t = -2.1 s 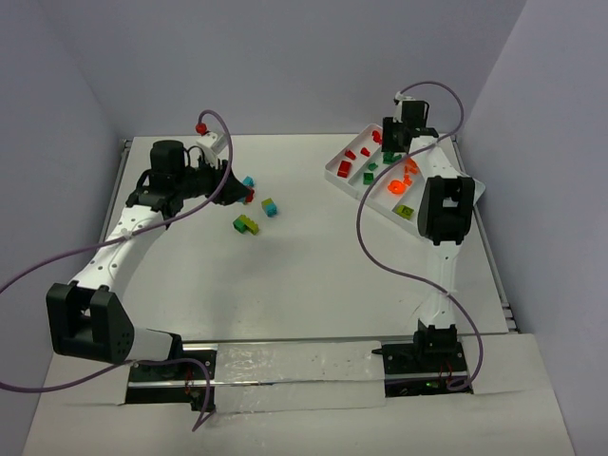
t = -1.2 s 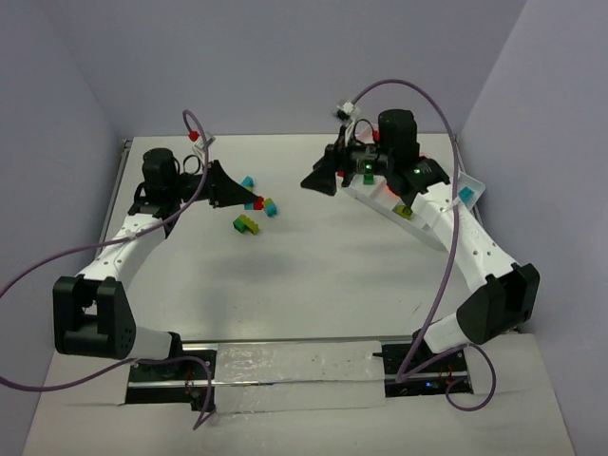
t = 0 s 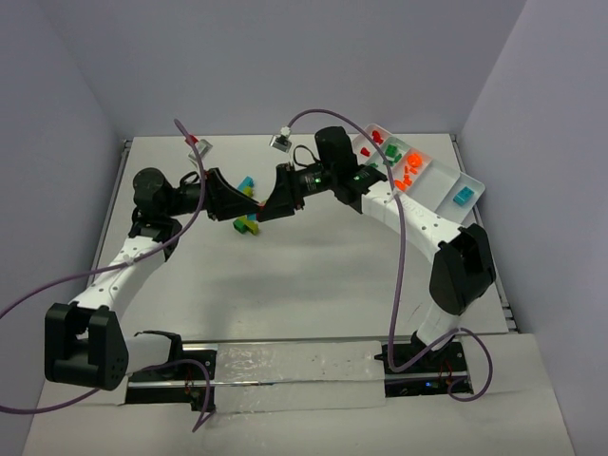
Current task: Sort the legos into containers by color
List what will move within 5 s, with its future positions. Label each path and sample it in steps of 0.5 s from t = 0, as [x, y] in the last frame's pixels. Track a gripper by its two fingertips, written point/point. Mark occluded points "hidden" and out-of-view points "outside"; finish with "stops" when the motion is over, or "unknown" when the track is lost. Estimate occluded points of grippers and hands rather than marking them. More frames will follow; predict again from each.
flat red lego: [260, 211] [262, 217] [267, 218] [267, 217] [309, 175] hidden hidden [362, 161] stops
cyan lego brick: [252, 212] [254, 216] [258, 217] [259, 216] [240, 194] [235, 187] [235, 185] [239, 191] [241, 190] hidden hidden
robot's left gripper: [259, 204]/[260, 206] [255, 204]/[257, 207] [255, 207]/[256, 210] [258, 210]/[258, 212] [238, 191]/[240, 194] [229, 180]/[233, 182] [230, 181]/[234, 183] [232, 184]/[236, 185] [239, 187]/[242, 184] [234, 191]/[237, 184] [238, 194]/[240, 186]
robot's right gripper: [257, 218]/[259, 215] [261, 221]/[262, 218] [264, 222]/[266, 219] [264, 222]/[266, 218] [301, 181]/[305, 179] [340, 153]/[349, 152] [352, 149]/[372, 148] [334, 154]/[353, 154] [263, 192]/[276, 184] [237, 195]/[257, 184] [239, 197]/[251, 190]

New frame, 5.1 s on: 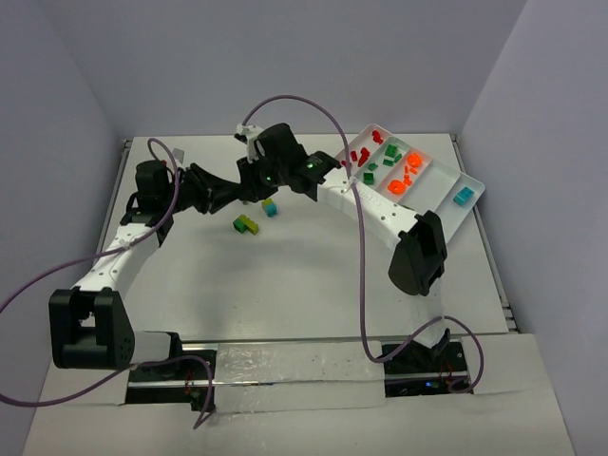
cyan lego brick: hidden [256, 194] hidden [450, 220] [456, 213] [453, 207] [453, 207] hidden hidden hidden hidden
robot's left gripper: [238, 194]/[240, 186] [226, 190]/[238, 174] [194, 179]/[216, 173] [201, 183]/[228, 187] [199, 185]/[226, 191] [201, 190]/[228, 195] [206, 200]/[227, 202] [224, 213]/[245, 219] [229, 224]/[244, 233] [232, 224]/[244, 232] [236, 225]/[243, 230]
robot's right gripper: [241, 196]/[247, 192] [264, 200]/[270, 196] [400, 191]/[408, 190] [444, 223]/[453, 223] [455, 212]/[463, 212] [451, 206]/[470, 207] [411, 175]/[441, 173] [362, 192]/[389, 188] [358, 193]/[385, 189] [354, 196]/[380, 191] [347, 202]/[372, 197]

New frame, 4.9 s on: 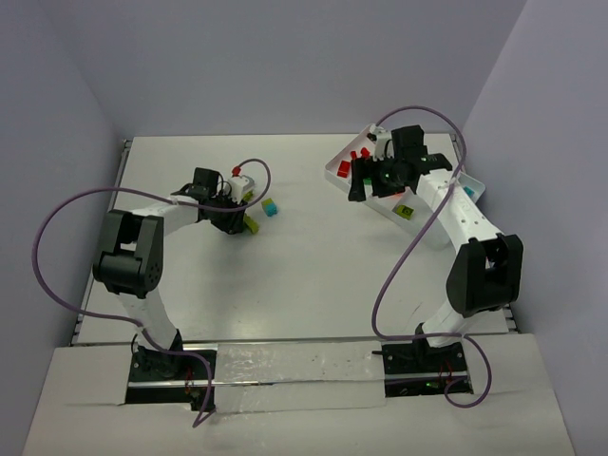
long lime lego brick: [250, 223] [261, 214] [274, 218] [286, 223] [322, 215] [397, 190] [413, 195] [419, 205] [423, 209] [424, 209] hidden
robot's left gripper: [235, 225]/[243, 230] [250, 213]/[256, 220] [273, 226]/[279, 235] [276, 223]/[282, 233] [270, 225]/[276, 234] [271, 221]/[277, 230] [272, 215]/[279, 224] [273, 216]/[279, 225] [272, 216]/[278, 225] [272, 215]/[278, 222] [275, 220]/[281, 227]
robot's right gripper: [350, 198]/[375, 193] [318, 208]/[335, 207] [282, 230]/[290, 228] [283, 228]/[286, 229] [323, 196]/[325, 199] [399, 179]/[409, 181] [416, 196]/[426, 197] [415, 205]/[426, 206] [408, 209]/[431, 211] [340, 184]/[357, 182] [285, 221]/[297, 220]

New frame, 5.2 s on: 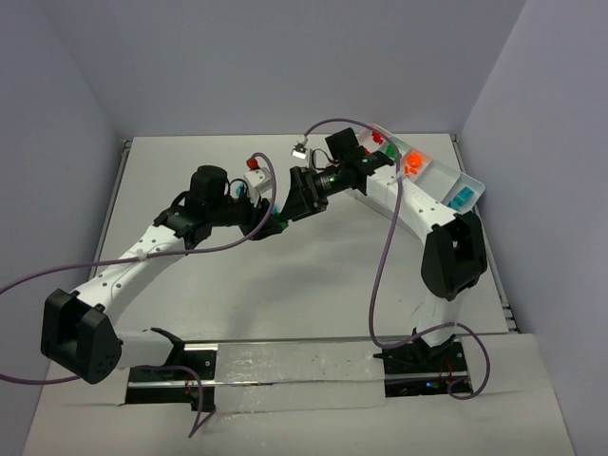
dark green lego brick: [281, 222] [282, 225] [304, 211] [341, 187] [365, 171] [363, 176] [360, 185] stops
square cyan lego brick: [271, 209] hidden hidden hidden [271, 209] [271, 209] [271, 209] [271, 209] [271, 209] [269, 203] [265, 191]
robot's left gripper: [277, 221]/[283, 229] [277, 223]/[283, 231] [267, 210]/[284, 231] [241, 194]/[263, 209] [241, 194]/[263, 207] [240, 194]/[263, 206] [239, 190]/[264, 200] [245, 197]/[270, 195] [255, 209]/[276, 204] [257, 212]/[277, 206] [260, 208]/[272, 205]
robot's right gripper: [279, 220]/[291, 219] [276, 223]/[283, 223] [279, 223]/[283, 224] [359, 158]/[369, 158] [360, 170]/[369, 169] [355, 172]/[364, 171] [351, 180]/[370, 177] [351, 160]/[374, 157] [350, 174]/[373, 173] [349, 178]/[372, 177] [348, 181]/[370, 180]

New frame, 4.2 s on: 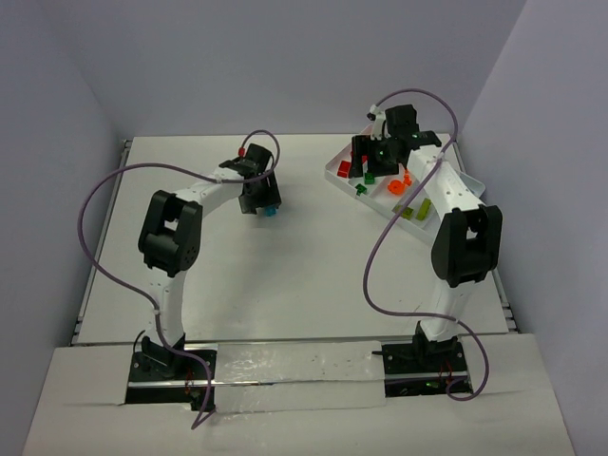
square cyan lego brick: [271, 209] [267, 197] [263, 185] [259, 173] hidden hidden [282, 181] [290, 203] [297, 228] [298, 237] [297, 242]
square lime lego brick: hidden hidden hidden hidden hidden hidden [277, 176] [284, 199] [291, 224] [291, 234] [290, 239]
robot's left gripper: [257, 212]/[277, 207] [257, 209]/[275, 204] [261, 207]/[270, 204] [255, 170]/[263, 165] [263, 165]/[269, 158] [268, 163]/[273, 155] [257, 173]/[273, 151] [247, 177]/[256, 173] [284, 214]/[284, 226] [292, 224]/[291, 237] [293, 230]/[292, 235]
robot's right gripper: [350, 176]/[373, 175] [348, 179]/[371, 178] [343, 188]/[365, 187] [299, 196]/[320, 194] [258, 171]/[282, 168] [260, 169]/[278, 168] [265, 178]/[274, 176] [287, 212]/[291, 207] [294, 240]/[295, 234] [294, 248]/[294, 241] [294, 251]/[294, 244]

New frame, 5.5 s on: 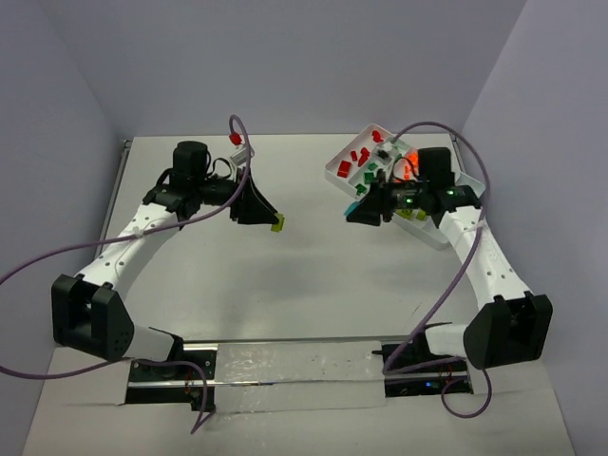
square cyan lego brick: [351, 209] [391, 210] [430, 211] [452, 217] [443, 228] [443, 228] hidden hidden hidden [443, 228] [443, 228]
square lime lego brick: [277, 222] [283, 214] [288, 206] [292, 200] [292, 202] [294, 207] [293, 204] hidden hidden hidden hidden
robot's left gripper: [278, 214]/[279, 219] [289, 194]/[293, 198] [291, 193]/[295, 197] [291, 192]/[295, 196] [291, 192]/[295, 197] [293, 201]/[296, 200] [291, 200]/[294, 195] [293, 201]/[295, 195] [292, 201]/[294, 194] [240, 179]/[254, 165] [220, 178]/[244, 177]
robot's right gripper: [346, 218]/[349, 212] [429, 210]/[440, 209] [450, 222]/[461, 221] [453, 214]/[467, 212] [443, 209]/[464, 208] [342, 179]/[362, 161] [294, 217]/[306, 191] [288, 215]/[299, 194] [289, 210]/[295, 199] [352, 190]/[361, 182] [406, 201]/[416, 197]

